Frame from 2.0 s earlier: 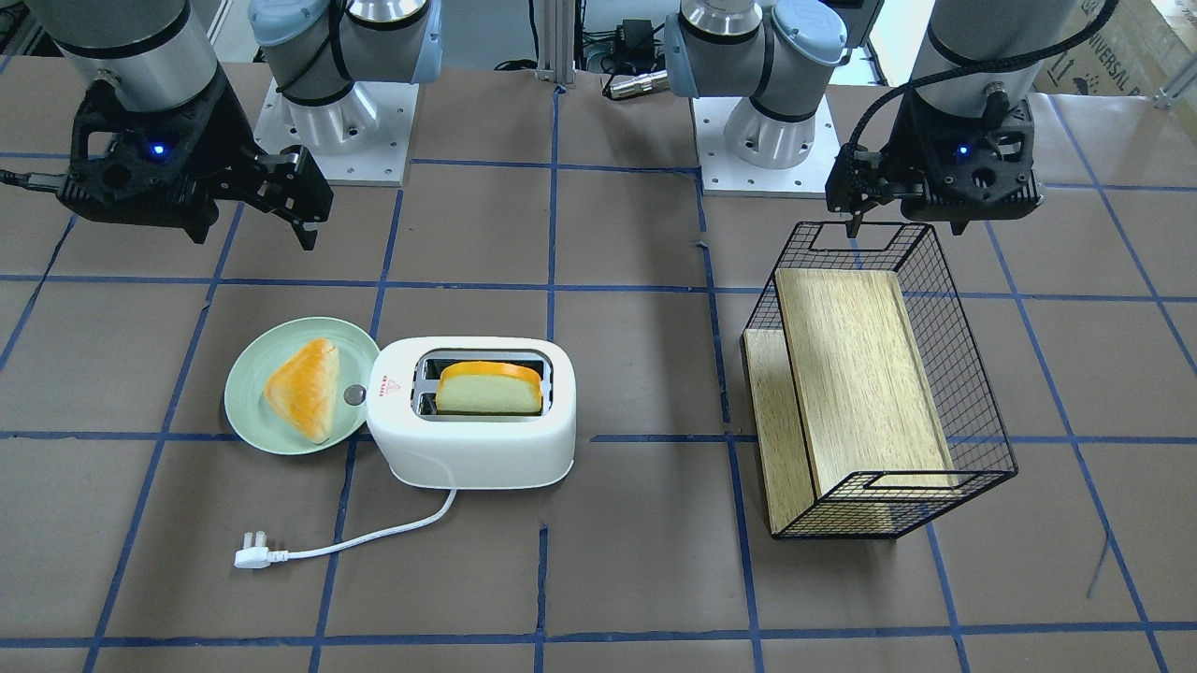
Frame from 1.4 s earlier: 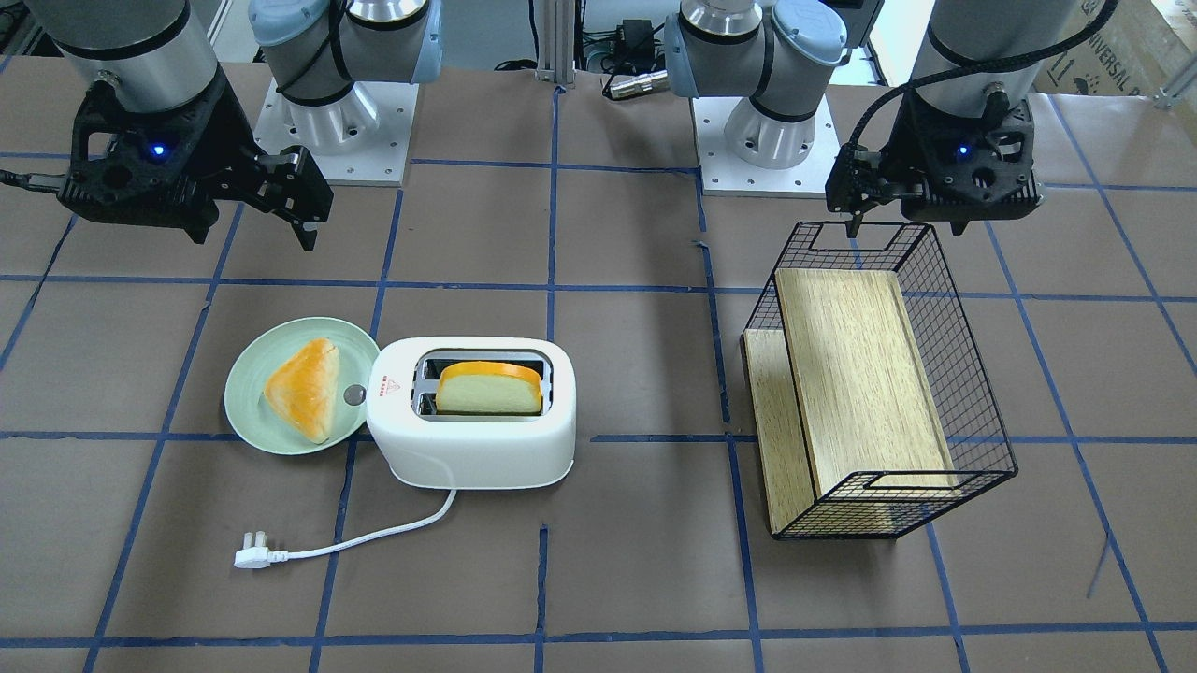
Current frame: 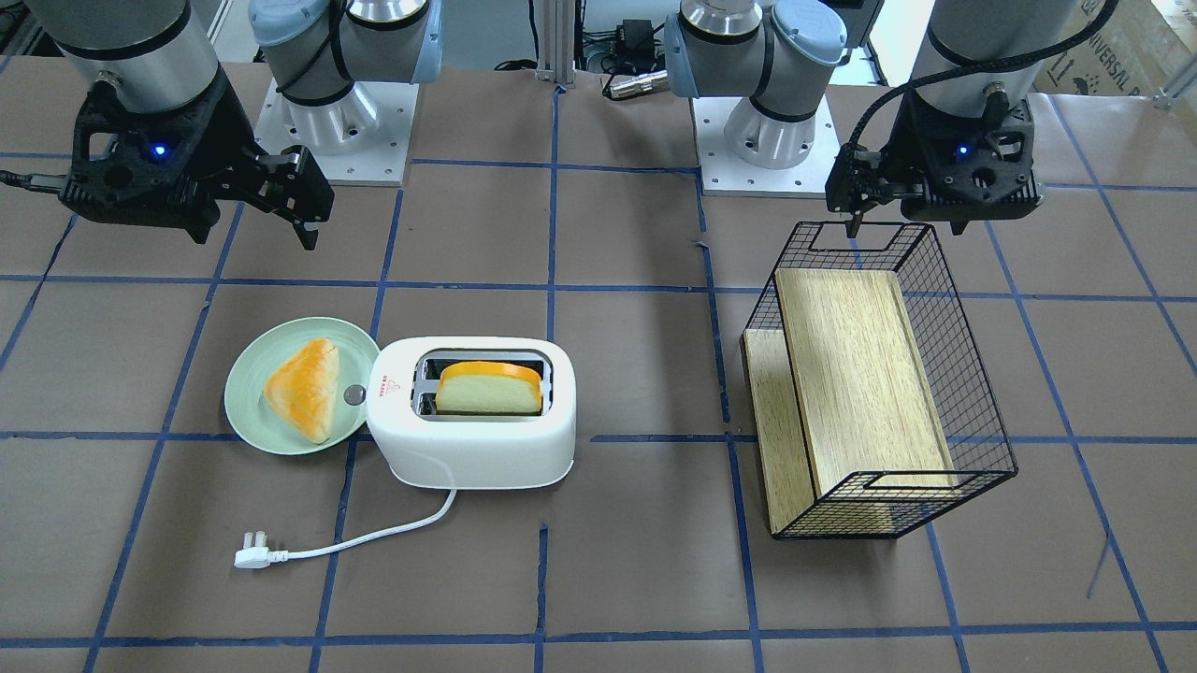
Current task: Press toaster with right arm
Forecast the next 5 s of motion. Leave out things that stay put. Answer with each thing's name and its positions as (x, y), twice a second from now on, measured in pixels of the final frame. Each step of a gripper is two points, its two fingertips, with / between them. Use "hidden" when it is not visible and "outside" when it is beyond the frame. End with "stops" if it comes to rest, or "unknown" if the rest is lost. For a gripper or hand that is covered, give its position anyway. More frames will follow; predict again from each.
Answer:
left gripper: (200, 241)/(311, 249) (220, 261)/(290, 266) (240, 281)/(270, 283) (262, 307)/(271, 306) (286, 338)/(293, 336) (303, 357)/(310, 355) (321, 377)/(327, 373) (332, 384)/(337, 380) (341, 389)/(347, 385) (350, 395)/(355, 392) (354, 403)/(359, 399)

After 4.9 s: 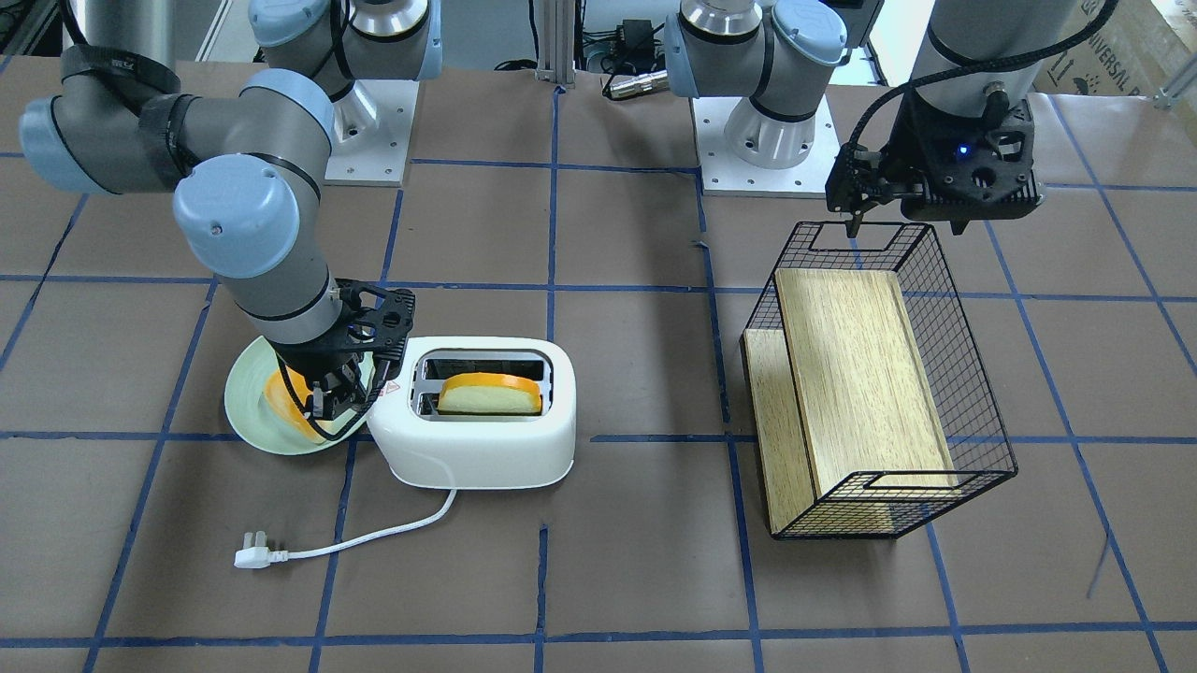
left gripper: (353, 402)/(359, 398) (354, 407)/(360, 403) (355, 412)/(361, 409) (352, 394)/(358, 391) (344, 350)/(351, 347) (337, 306)/(344, 304) (310, 283)/(325, 282) (283, 261)/(306, 261) (258, 243)/(294, 243) (247, 241)/(315, 245) (237, 244)/(323, 245)

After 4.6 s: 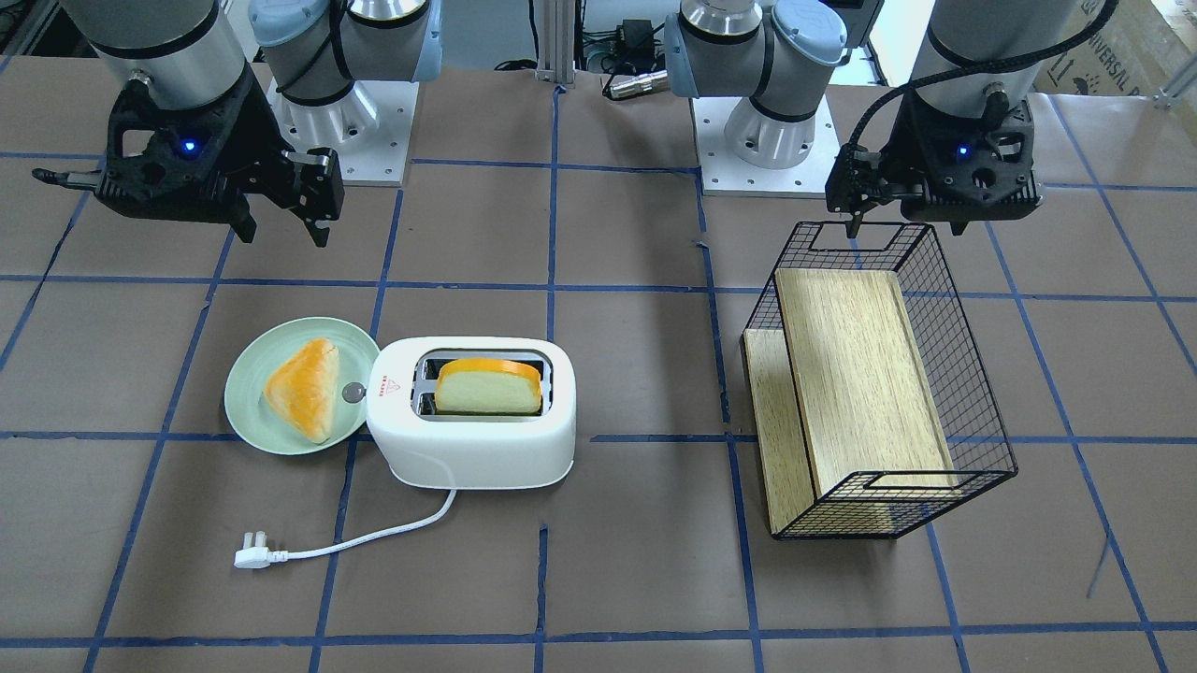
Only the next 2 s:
left gripper: (245, 241)/(320, 245) (235, 245)/(324, 245) (224, 249)/(329, 245) stops

